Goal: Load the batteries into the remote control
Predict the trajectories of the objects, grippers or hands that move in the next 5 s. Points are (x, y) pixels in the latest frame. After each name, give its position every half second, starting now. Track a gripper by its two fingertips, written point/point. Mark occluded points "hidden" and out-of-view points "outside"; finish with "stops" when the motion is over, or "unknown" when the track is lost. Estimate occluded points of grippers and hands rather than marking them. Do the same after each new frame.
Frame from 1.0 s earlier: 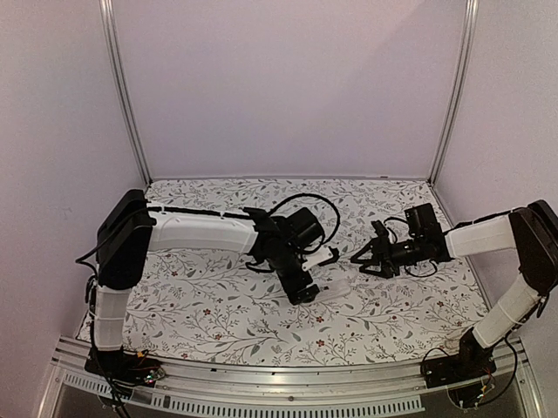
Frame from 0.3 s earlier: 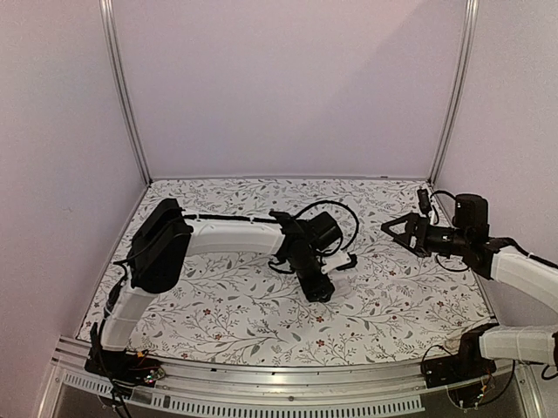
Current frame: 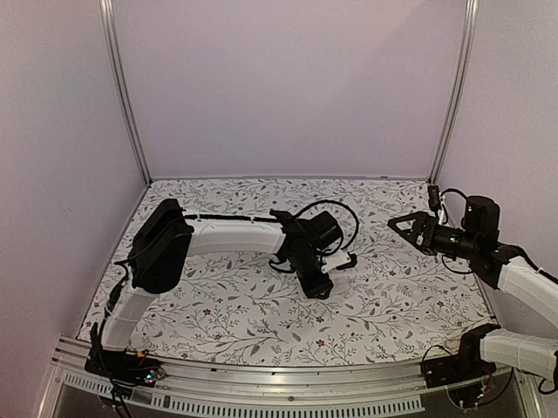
white remote control: (319, 291) (331, 258) (332, 246) (329, 241) (324, 242) (322, 245) (321, 249) (309, 254) (290, 257) (277, 266) (274, 269)
robot's left gripper: (319, 284)/(325, 298) (325, 261)/(331, 273) (332, 244)/(333, 257) (331, 237)/(331, 248) (315, 222)/(321, 237) (313, 230)/(327, 247) (319, 239)/(330, 251) (317, 247)/(322, 251) (281, 253)/(287, 253) (274, 261)/(283, 257) (255, 253)/(280, 249)
robot's right gripper: (390, 223)/(402, 233) (377, 224)/(382, 226) (357, 227)/(351, 217) (336, 230)/(333, 223) (326, 226)/(329, 224) (322, 229)/(334, 232) (321, 234)/(334, 239) (320, 232)/(337, 240) (335, 227)/(356, 240) (335, 232)/(356, 244) (339, 230)/(360, 241)

